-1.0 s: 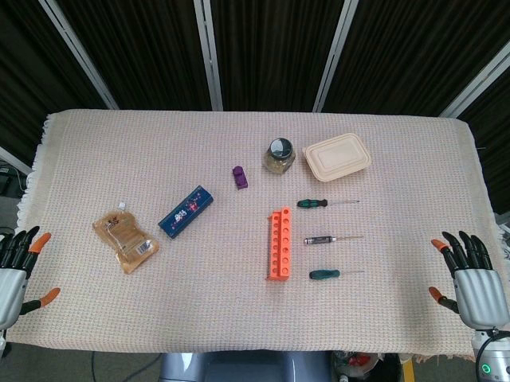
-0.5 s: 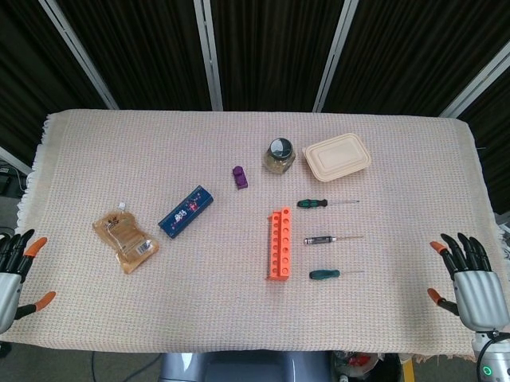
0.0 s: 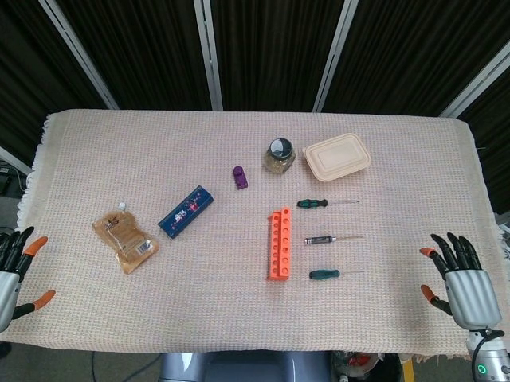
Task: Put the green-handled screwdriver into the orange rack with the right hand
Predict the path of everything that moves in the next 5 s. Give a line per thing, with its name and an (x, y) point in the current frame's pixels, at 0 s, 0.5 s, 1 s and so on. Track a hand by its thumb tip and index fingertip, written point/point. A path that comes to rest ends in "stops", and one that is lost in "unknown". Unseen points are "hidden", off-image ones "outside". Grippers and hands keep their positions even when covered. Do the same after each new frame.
green-handled screwdriver: (332, 274) (332, 274) (332, 274) (331, 275) (327, 276) (323, 274) (323, 267) (323, 254) (311, 235) (299, 238) (292, 241)
left hand: (54, 290)/(47, 237) (56, 285)/(51, 232) (58, 277)/(55, 224) (58, 272)/(56, 219) (57, 270)/(54, 218) (56, 269)/(53, 216) (56, 268)/(53, 216) (65, 269)/(65, 217) (73, 273)/(77, 222) (71, 272)/(75, 220) (69, 270)/(72, 218)
right hand: (422, 285)/(420, 250) (386, 268)/(379, 247) (350, 267)/(345, 253) (327, 272)/(323, 260) (316, 280)/(311, 264) (311, 279)/(306, 262) (311, 274)/(305, 255) (318, 260)/(310, 246) (310, 242)/(303, 229) (300, 244)/(294, 230) (293, 246)/(287, 232)

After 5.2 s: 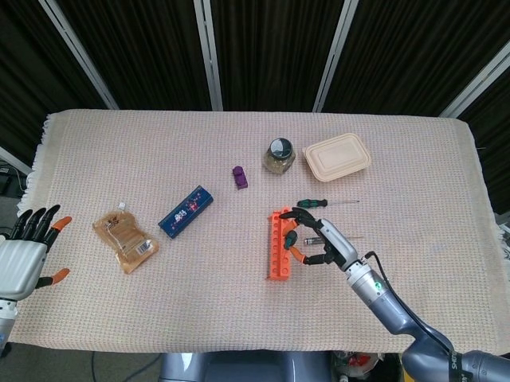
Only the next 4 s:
green-handled screwdriver: (289, 242) (289, 244) (291, 252) (291, 260) (292, 266) (294, 267) (292, 274) stops
left hand: (69, 269)/(71, 217) (68, 270)/(69, 218) (68, 271)/(69, 219) (68, 271)/(69, 219) (67, 271)/(68, 219) (66, 271)/(67, 220) (63, 271)/(62, 220) (59, 271)/(57, 219) (58, 271)/(53, 219)
right hand: (290, 247)/(284, 232) (290, 250)/(284, 236) (292, 258)/(285, 244) (290, 266)/(286, 253) (284, 271)/(283, 260) (284, 270)/(277, 249) (283, 260)/(274, 231) (324, 237)/(316, 210) (393, 230)/(388, 201)

